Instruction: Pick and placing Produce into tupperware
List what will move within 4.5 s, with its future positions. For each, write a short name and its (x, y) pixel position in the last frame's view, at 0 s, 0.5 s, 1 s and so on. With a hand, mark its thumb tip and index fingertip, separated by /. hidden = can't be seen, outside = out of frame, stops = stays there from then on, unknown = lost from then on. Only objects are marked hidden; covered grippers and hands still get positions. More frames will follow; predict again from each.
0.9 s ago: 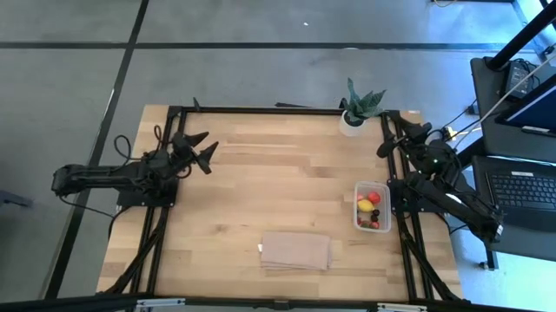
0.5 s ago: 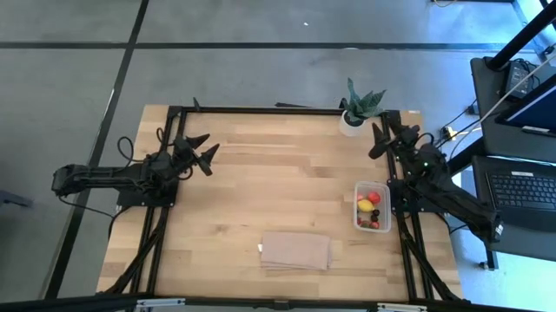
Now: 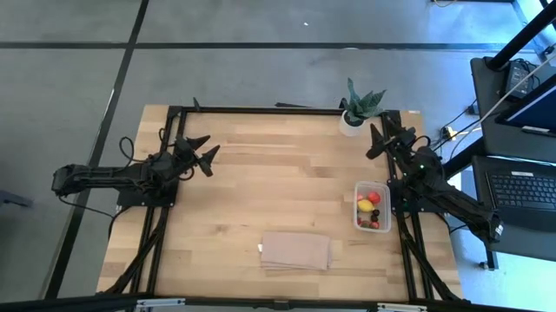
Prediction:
human hand: outside outside outside outside outside outside outside (528, 306)/(536, 296) (497, 233)/(500, 218) (497, 234)/(499, 219)

